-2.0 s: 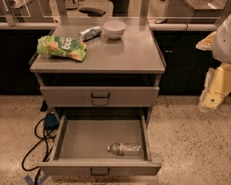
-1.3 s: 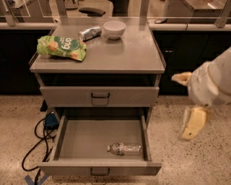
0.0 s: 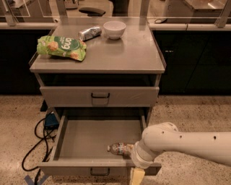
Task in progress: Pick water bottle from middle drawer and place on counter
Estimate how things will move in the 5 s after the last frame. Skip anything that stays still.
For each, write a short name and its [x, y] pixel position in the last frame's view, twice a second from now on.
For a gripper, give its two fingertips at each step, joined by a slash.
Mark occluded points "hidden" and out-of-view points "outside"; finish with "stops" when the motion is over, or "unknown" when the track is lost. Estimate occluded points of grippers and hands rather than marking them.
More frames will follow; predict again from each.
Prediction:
clear plastic water bottle: [125, 149] [125, 149] [125, 149] [125, 149] [125, 149] [125, 149] [125, 149] [125, 149] [125, 149] [125, 149] [117, 148]
robot gripper with yellow fingers: [125, 146]/[134, 184] [129, 139]/[137, 179] [134, 131]/[140, 173] [136, 127]/[142, 169] [136, 121]/[140, 162] [137, 114]/[138, 152] [137, 113]/[138, 150] [134, 113]/[136, 150] [132, 113]/[133, 147] [132, 114]/[133, 147] [133, 119]/[134, 150]

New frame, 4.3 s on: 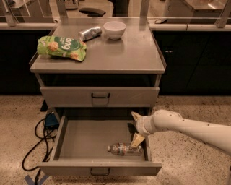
clear plastic water bottle: [125, 149] [121, 149] [108, 147] [108, 147] [109, 147] [108, 147] [109, 147] [109, 146] [109, 148] [108, 152] [104, 148]
gray drawer with black handle: [101, 145] [101, 145] [101, 145] [101, 145] [101, 145] [101, 145] [101, 145] [101, 145] [100, 146] [100, 150] [100, 150]
robot gripper with yellow fingers: [132, 112]/[132, 147] [132, 117]/[133, 149] [135, 122]/[135, 153] [132, 122]/[133, 153] [129, 122]/[131, 155] [127, 124]/[129, 157] [125, 126]/[125, 159] [122, 127]/[123, 160] [118, 129]/[119, 161] [114, 128]/[116, 165] [110, 128]/[113, 162]

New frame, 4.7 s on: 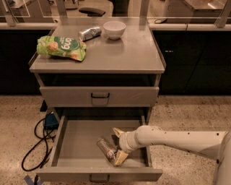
clear plastic water bottle: [108, 152] [102, 147] [99, 143] [97, 144] [95, 145] [95, 144] [94, 141] [94, 137] [95, 132] [97, 130] [101, 130]
robot gripper with yellow fingers: [114, 129]/[116, 165] [109, 127]/[111, 160] [108, 124]/[110, 156] [107, 120]/[109, 152] [97, 120]/[102, 150] [96, 122]/[101, 148] [96, 126]/[100, 145] [97, 128]/[99, 140] [100, 122]/[101, 134] [102, 120]/[103, 133] [105, 120]/[107, 132]

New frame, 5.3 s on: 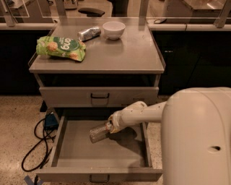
clear plastic water bottle: [104, 129] [119, 130] [125, 126] [137, 113] [141, 103] [132, 100] [119, 85] [122, 80] [129, 65] [136, 54] [139, 52]
robot gripper with yellow fingers: [109, 120]/[110, 132] [125, 121]/[125, 135] [131, 117]/[131, 132] [145, 104]/[145, 120] [150, 94]/[149, 110] [141, 89]/[141, 106] [128, 71]/[130, 90] [130, 67]/[132, 85] [136, 53]/[139, 70] [143, 43]/[146, 58] [145, 43]/[147, 57]

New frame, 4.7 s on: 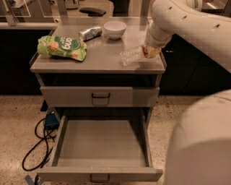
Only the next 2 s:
robot gripper with yellow fingers: [146, 43]/[148, 57] [144, 43]/[146, 56] [144, 43]/[146, 55] [143, 39]/[146, 56] [143, 30]/[148, 61]

